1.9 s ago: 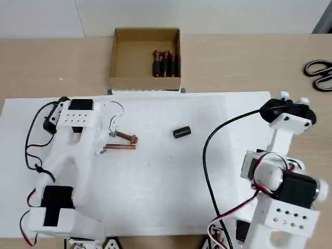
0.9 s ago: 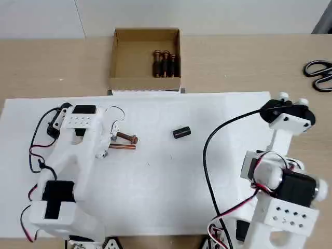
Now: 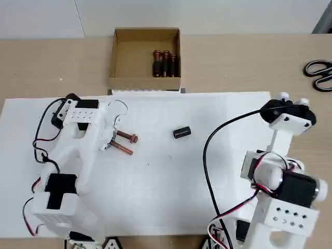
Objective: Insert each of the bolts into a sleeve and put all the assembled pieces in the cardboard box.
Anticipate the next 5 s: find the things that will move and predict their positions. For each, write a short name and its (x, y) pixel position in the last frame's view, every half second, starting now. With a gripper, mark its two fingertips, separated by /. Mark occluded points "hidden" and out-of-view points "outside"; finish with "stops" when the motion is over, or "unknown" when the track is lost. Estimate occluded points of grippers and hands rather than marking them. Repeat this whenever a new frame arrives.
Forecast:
copper bolt: (118, 146) (108, 125) (90, 109) (81, 113) (89, 123) (107, 127) (125, 129) (140, 135) (144, 139) (145, 140) (152, 145)
black cylindrical sleeve: hidden hidden (266, 142) (253, 145) hidden (172, 152) (167, 154) (162, 156) (160, 158) (162, 157) (164, 156)
left gripper: (108, 146)/(113, 139) (99, 119)/(105, 114) (80, 102)/(87, 98) (69, 103)/(80, 100) (75, 115)/(87, 110) (91, 120)/(103, 114) (108, 122)/(121, 116) (122, 127)/(136, 121) (128, 130)/(142, 125) (128, 131)/(142, 126) (136, 137)/(151, 133)
right gripper: (257, 156)/(268, 158) (257, 156)/(268, 158) (259, 147)/(272, 148) (246, 142)/(259, 144) (213, 142)/(225, 140) (179, 150)/(190, 144) (163, 157)/(174, 149) (157, 160)/(168, 151) (155, 161)/(167, 151) (156, 160)/(168, 151) (159, 159)/(170, 149)

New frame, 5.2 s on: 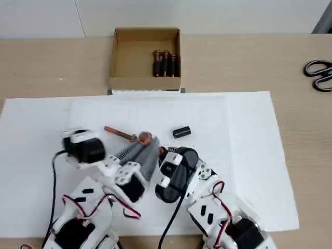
copper bolt: (156, 148) (158, 158) (161, 159) (172, 154) (186, 138) hidden hidden hidden (136, 67) (133, 69) (130, 70)
black cylindrical sleeve: (164, 156) hidden hidden (178, 150) hidden hidden (149, 48) (145, 53) (139, 63) (133, 68) (130, 70)
left gripper: (142, 141)/(156, 137) (146, 149)/(161, 147) (134, 141)/(164, 149) (109, 135)/(126, 140) (94, 137)/(99, 138) (94, 140)/(99, 141) stops
right gripper: (159, 159)/(171, 149) (158, 160)/(169, 150) (158, 160)/(169, 150) (167, 155)/(178, 147) (180, 141)/(192, 134) (175, 96)/(186, 91) (154, 64)/(163, 60) (144, 55)/(153, 51) (143, 61)/(152, 56) (145, 67)/(158, 60) (149, 77)/(165, 68)

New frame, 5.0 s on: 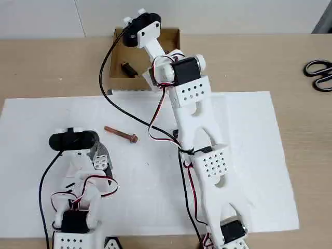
right gripper: (149, 77)/(165, 68) (164, 100)/(174, 87) (179, 119)/(182, 102) (181, 130)/(180, 112) (182, 135)/(180, 118) (183, 136)/(180, 122) (183, 137)/(180, 126) (183, 137)/(180, 127) (182, 129)/(181, 119) (211, 103)/(219, 98) (242, 137)/(252, 137)

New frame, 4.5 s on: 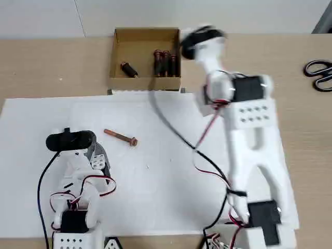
copper bolt: (121, 137) (121, 137) (121, 137) (121, 137) (121, 137) (121, 137) (121, 135) (123, 124) (124, 113) (121, 100) (105, 92)
black cylindrical sleeve: hidden hidden hidden hidden hidden hidden hidden hidden hidden (257, 157) (225, 160)
left gripper: (92, 140)/(97, 141) (88, 137)/(93, 138) (85, 126)/(92, 127) (97, 120)/(105, 125) (107, 124)/(108, 137) (120, 130)/(119, 142) (124, 131)/(122, 141) (126, 121)/(125, 129) (128, 111)/(128, 117) (123, 95)/(127, 101) (105, 83)/(114, 82)
right gripper: (211, 103)/(219, 98) (242, 137)/(252, 137) (259, 162)/(270, 166) (257, 166)/(268, 171) (256, 168)/(267, 173) (256, 168)/(266, 173) (256, 168)/(266, 173) (256, 166)/(267, 170) (257, 164)/(269, 167) (250, 158)/(263, 160) (217, 158)/(231, 157)

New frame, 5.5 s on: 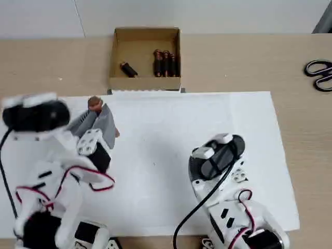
copper bolt: (105, 119) (117, 131) (128, 143) (137, 147) (139, 150) (145, 162) (150, 167) (154, 167) (173, 153) (199, 139) (196, 97)
black cylindrical sleeve: hidden hidden (156, 165) (154, 163) (151, 164) hidden hidden (154, 166) (173, 152) (198, 138) (196, 98)
left gripper: (93, 107)/(106, 104) (103, 122)/(116, 117) (113, 135)/(127, 129) (122, 138)/(136, 133) (125, 141)/(138, 137) (133, 154)/(147, 151) (138, 159)/(153, 160) (130, 163)/(156, 170) (104, 146)/(115, 149) (103, 144)/(109, 145) (105, 146)/(110, 147)
right gripper: (193, 163)/(205, 157) (171, 167)/(182, 159) (152, 169)/(163, 160) (149, 167)/(160, 156) (145, 167)/(156, 157) (145, 167)/(154, 156) (146, 167)/(155, 156) (148, 166)/(159, 154) (167, 154)/(179, 144) (191, 139)/(204, 133) (189, 102)/(202, 97)

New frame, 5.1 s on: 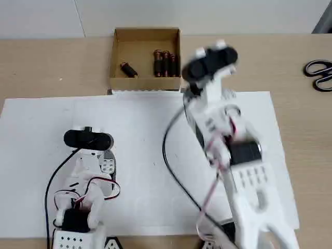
copper bolt: (194, 87) (176, 51) (157, 56) (151, 61) hidden (150, 63) stops
black cylindrical sleeve: (195, 89) (175, 52) (157, 56) hidden hidden (149, 66) stops
left gripper: (105, 146)/(110, 147) (105, 146)/(110, 147) (105, 146)/(110, 147) (105, 146)/(110, 147) (103, 146)/(108, 147) (95, 146)/(100, 147) stops
right gripper: (187, 93)/(200, 88) (171, 56)/(181, 53) (153, 59)/(162, 56) (145, 65)/(155, 61) (145, 61)/(158, 55) (156, 51)/(169, 44) (182, 43)/(195, 36) (214, 36)/(228, 30) (245, 72)/(258, 69) (256, 127)/(268, 127) (243, 150)/(253, 150)

